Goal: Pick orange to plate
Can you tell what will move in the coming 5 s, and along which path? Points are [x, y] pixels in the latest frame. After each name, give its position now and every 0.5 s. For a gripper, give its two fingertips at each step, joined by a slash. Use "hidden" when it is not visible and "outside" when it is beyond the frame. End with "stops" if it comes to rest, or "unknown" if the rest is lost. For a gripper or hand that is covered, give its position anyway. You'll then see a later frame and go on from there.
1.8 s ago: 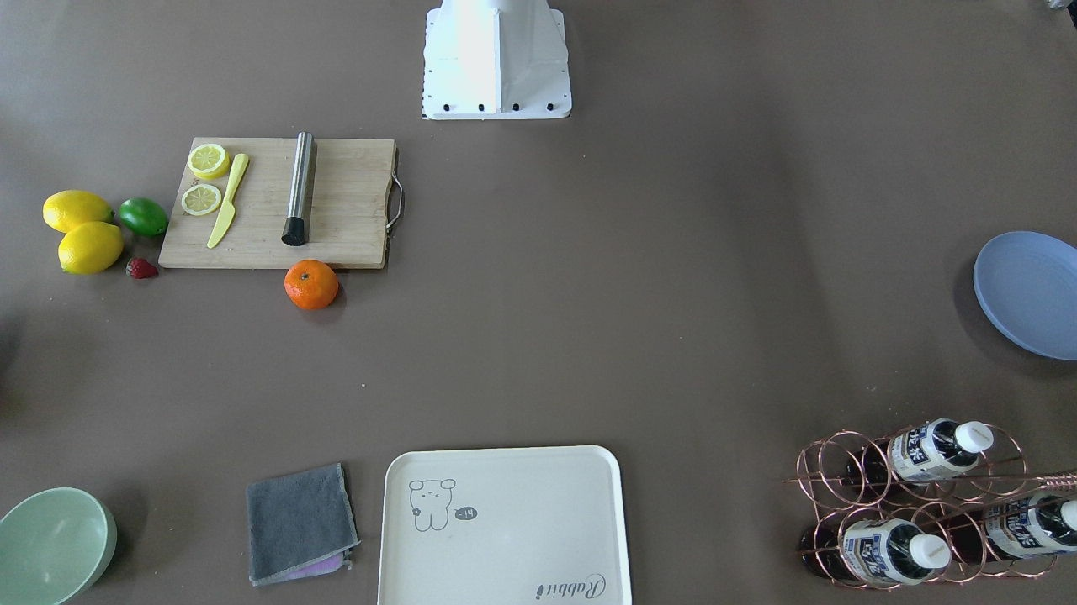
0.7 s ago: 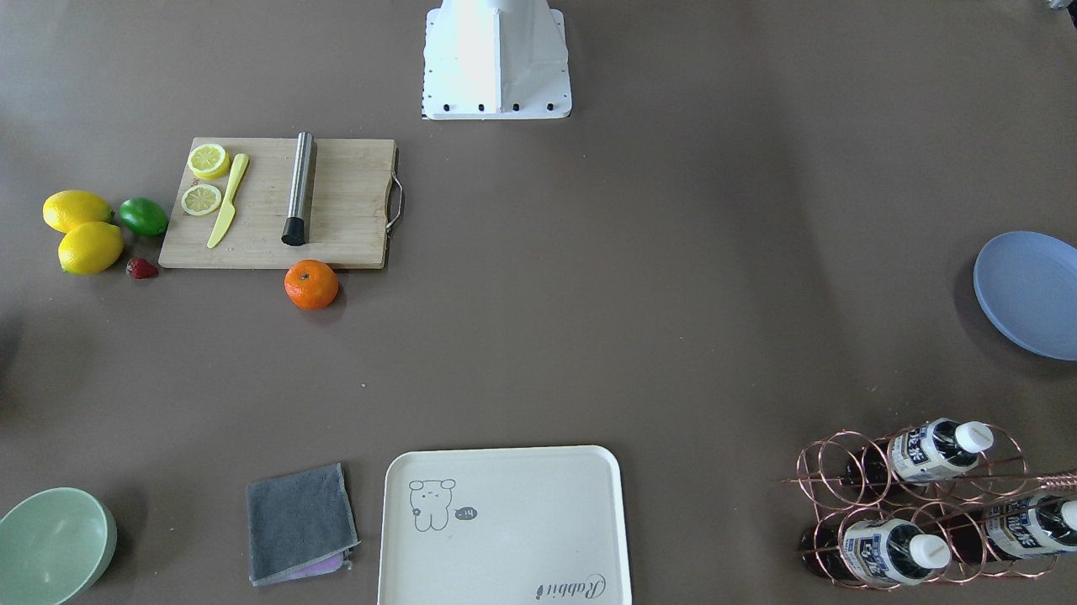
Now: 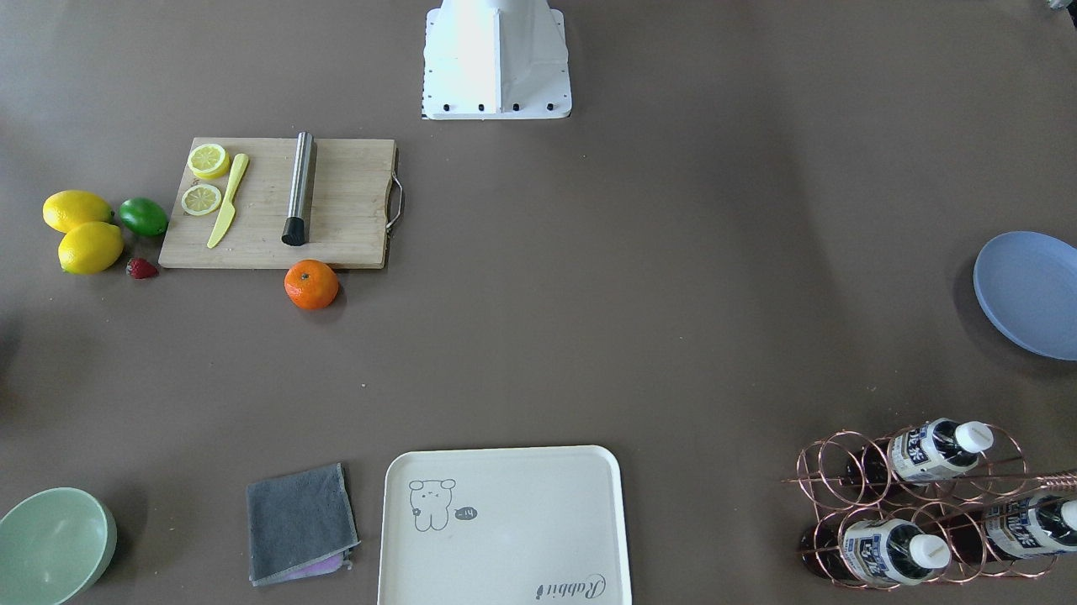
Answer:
blue plate: [1050, 296] [1050, 296] [1050, 296] [1050, 296] [1050, 296] [1050, 296] [1050, 296] [1050, 296] [1038, 300] [1014, 308] [990, 316]
robot's left gripper: outside outside outside outside outside outside outside outside/[1064, 288] outside/[1066, 288] outside/[1075, 291] [1073, 309]/[1070, 308]

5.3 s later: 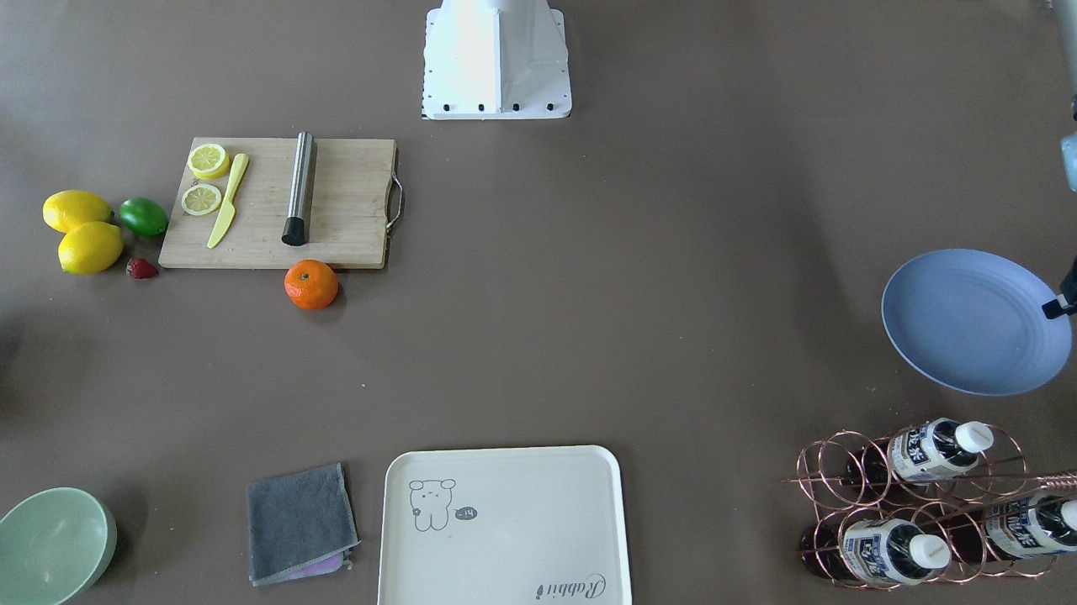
blue plate: [976, 321] [821, 298] [667, 275] [566, 257] [520, 244] [505, 238] [496, 234] stops
orange: [311, 284] [311, 284] [311, 284] [311, 284] [311, 284] [311, 284] [311, 284] [311, 284] [311, 284] [367, 261] [436, 234]
robot's left gripper: [1046, 312]/[1043, 312] [885, 284]/[883, 284] [706, 259]/[703, 259] [602, 241]/[600, 240] [572, 229]/[570, 229] [560, 221]/[554, 220] [581, 220]/[536, 215] [583, 219]/[533, 213] [582, 218]/[533, 212] [638, 236]/[587, 229] [767, 263]/[716, 253]
robot's right gripper: outside outside outside [142, 269]/[67, 285] [280, 273]/[213, 285] [323, 272]/[260, 281] [329, 278]/[267, 285] [339, 282]/[280, 290] [337, 283]/[287, 289] [374, 272]/[328, 278] [479, 219]/[433, 222]

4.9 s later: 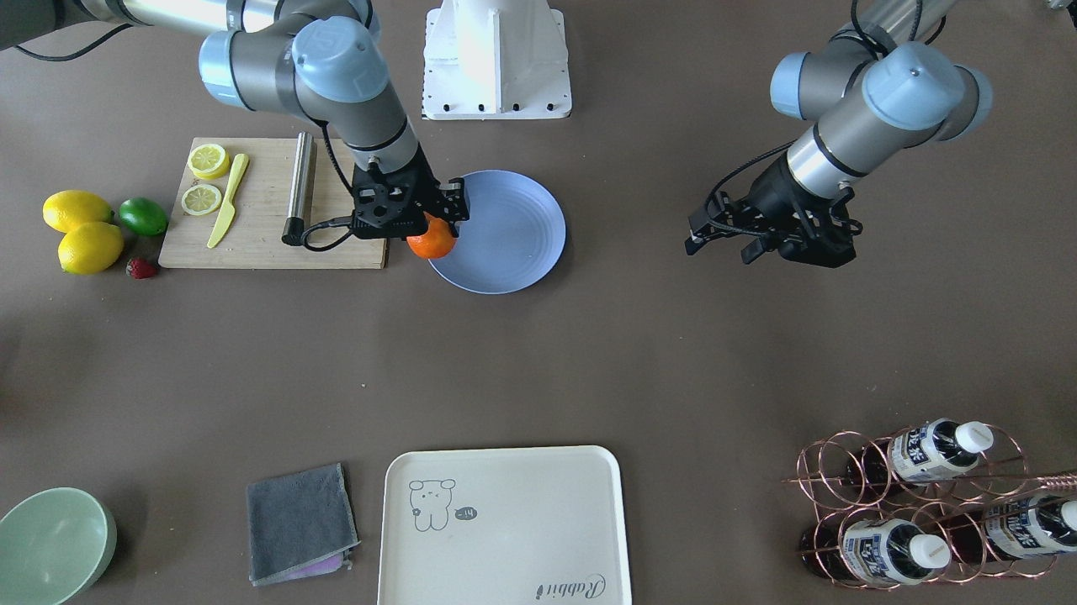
orange: [431, 235] [451, 229] [471, 222] [492, 216] stops
robot's left gripper: [737, 258]/[686, 249] [800, 267]/[748, 256] [803, 266]/[751, 255] [802, 265]/[750, 254] [846, 269]/[794, 261] [1016, 253]/[959, 242] outside/[1045, 213] outside outside stops
robot's right gripper: [455, 233]/[409, 236] [514, 211]/[471, 213] [520, 214]/[477, 217] [517, 217]/[467, 219] [483, 222]/[425, 224] [297, 251]/[231, 260] outside outside outside stops

